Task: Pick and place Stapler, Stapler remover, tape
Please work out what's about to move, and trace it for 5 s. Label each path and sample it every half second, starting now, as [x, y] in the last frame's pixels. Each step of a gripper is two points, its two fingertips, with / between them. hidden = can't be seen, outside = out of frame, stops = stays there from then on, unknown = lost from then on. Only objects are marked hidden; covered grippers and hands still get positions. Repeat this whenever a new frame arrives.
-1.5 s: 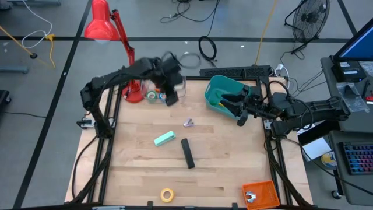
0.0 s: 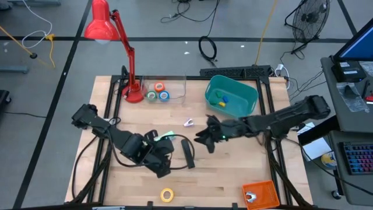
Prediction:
lilac staple remover: [189, 123] [189, 123] [189, 123] [189, 123] [189, 123] [189, 123] [199, 132] [211, 143] [232, 165] [256, 189] [263, 191]
robot's left gripper: [167, 151]/[169, 156] [161, 153]/[164, 159] [156, 155]/[159, 161] [156, 155]/[159, 160] [156, 155]/[159, 160] [156, 155]/[159, 160] [156, 155]/[159, 160] [157, 154]/[160, 159] stops
robot's right gripper: [194, 139]/[196, 135] [192, 129]/[194, 124] [193, 132]/[193, 127] [192, 128]/[193, 122] [191, 127]/[192, 122] [192, 127]/[192, 124] [192, 126]/[192, 126] [197, 131]/[197, 131] [235, 164]/[235, 164] [264, 199]/[264, 199] [265, 194]/[265, 194]

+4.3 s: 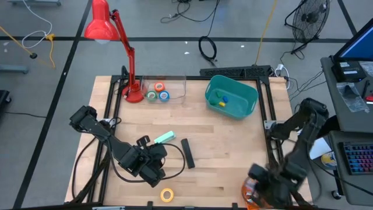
lilac staple remover: [252, 187] [263, 192] [262, 189] [263, 191] [263, 193] [263, 193] hidden hidden [265, 193] hidden hidden
robot's left gripper: [158, 152]/[161, 158] [158, 152]/[161, 157] [157, 154]/[160, 160] [156, 156]/[159, 161] [158, 153]/[160, 158] [158, 152]/[161, 158] [160, 153]/[162, 158] [173, 160]/[177, 164] [184, 164]/[188, 167] [188, 167]/[192, 170] [188, 166]/[192, 169]
robot's right gripper: [255, 189]/[255, 189] [267, 198]/[267, 198] [267, 195]/[267, 195] [268, 197]/[268, 197] [270, 203]/[270, 203] [270, 203]/[270, 203] [266, 205]/[266, 205] [275, 197]/[275, 197] [271, 198]/[271, 198] stops

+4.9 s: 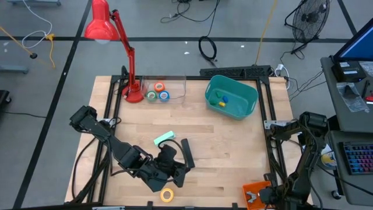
robot's left gripper: [188, 167]/[192, 170] [188, 166]/[192, 169] [189, 162]/[192, 166] [185, 155]/[189, 159] [173, 143]/[176, 148] [169, 121]/[172, 126] [166, 123]/[169, 127] [159, 128]/[162, 136] [165, 126]/[168, 137] [165, 130]/[167, 140] [165, 129]/[167, 139]
robot's right gripper: [270, 198]/[269, 197] [271, 202]/[270, 196] [255, 192]/[254, 186] [221, 156]/[222, 151] [208, 134]/[210, 131] [207, 129]/[209, 126] [212, 127]/[214, 124] [213, 125]/[215, 121] stops

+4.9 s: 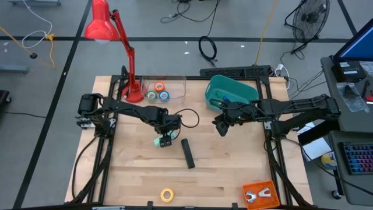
mint green stapler: [164, 138] [164, 138] [164, 138] [162, 137] [164, 134] [176, 121] [187, 107] [200, 96] [218, 94] [224, 100] [210, 118]
robot's left gripper: [165, 129]/[167, 139] [165, 129]/[167, 139] [162, 129]/[165, 139] [161, 130]/[163, 140] [161, 134]/[162, 139] [164, 134]/[165, 138] [181, 122]/[183, 126] [197, 94]/[200, 97] [223, 94]/[226, 96] [231, 90]/[234, 91] [219, 108]/[220, 112]
robot's right gripper: [213, 122]/[215, 119] [213, 122]/[215, 119] [213, 122]/[215, 119] [213, 122]/[215, 119] [213, 122]/[215, 119] [214, 127]/[217, 124] [237, 139]/[239, 136] [241, 143]/[245, 141] [256, 164]/[260, 162] [247, 151]/[250, 149] [245, 136]/[246, 134]

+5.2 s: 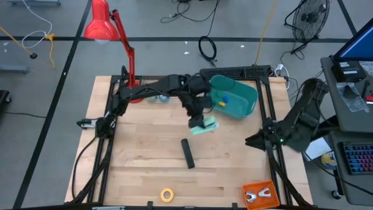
mint green stapler: [204, 126] [200, 138] [193, 151] [196, 150] [198, 147] [197, 148] [197, 148] [197, 149] [198, 149] [207, 118] [227, 102]
robot's left gripper: [205, 123]/[206, 127] [201, 137]/[200, 141] [194, 150]/[192, 154] [198, 148]/[197, 152] [199, 145]/[198, 149] [198, 148]/[197, 152] [197, 147]/[197, 151] [197, 146]/[196, 151] [191, 139]/[190, 144] [184, 131]/[183, 136] [182, 138]/[180, 143]
robot's right gripper: [246, 143]/[246, 140] [223, 141]/[223, 137] [211, 146]/[209, 141] [207, 145]/[206, 141] [201, 148]/[200, 143] [201, 147]/[200, 143] [201, 146]/[200, 143] [201, 147]/[201, 144] [202, 148]/[202, 145] [206, 121]/[208, 119] [230, 100]/[234, 98]

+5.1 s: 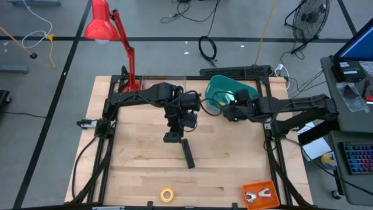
mint green stapler: [232, 100] [231, 101] [229, 101] [228, 101] [228, 101] [227, 101] [227, 101] [226, 101] stops
robot's left gripper: [182, 138]/[180, 143] [180, 119]/[178, 125] [174, 111]/[171, 117] stops
robot's right gripper: [231, 101]/[236, 99] [232, 104]/[236, 103] [236, 100]/[240, 100] [230, 101]/[235, 100] [229, 100]/[234, 100] [228, 103]/[232, 103] [227, 103]/[231, 102] stops

